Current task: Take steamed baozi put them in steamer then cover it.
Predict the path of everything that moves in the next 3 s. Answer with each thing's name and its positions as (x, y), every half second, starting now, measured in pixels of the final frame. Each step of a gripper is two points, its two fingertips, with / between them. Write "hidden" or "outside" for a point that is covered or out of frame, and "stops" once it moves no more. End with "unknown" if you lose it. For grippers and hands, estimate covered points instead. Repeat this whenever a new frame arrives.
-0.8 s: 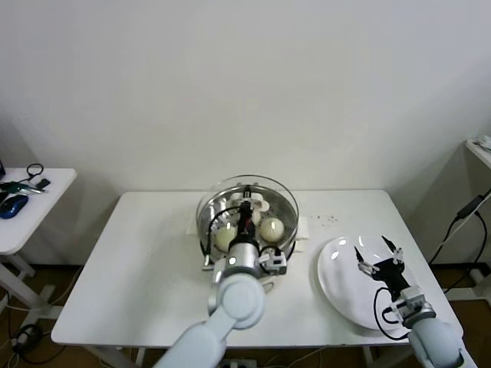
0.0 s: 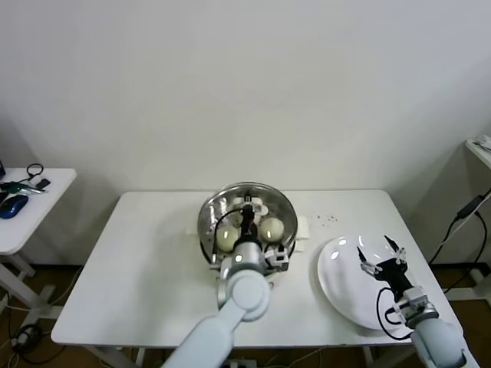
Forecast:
robot's left gripper: (248, 191)/(248, 193) (247, 195)/(248, 197) (245, 197)/(246, 201) (238, 194)/(241, 211) (214, 196)/(226, 219) (151, 214)/(179, 230) (109, 232)/(146, 236)
robot's right gripper: (386, 238)/(358, 248) (384, 237)/(356, 247) (384, 237)/(357, 247) (388, 237)/(360, 247) (387, 237)/(359, 247) (384, 240)/(356, 249) (377, 243)/(349, 252)

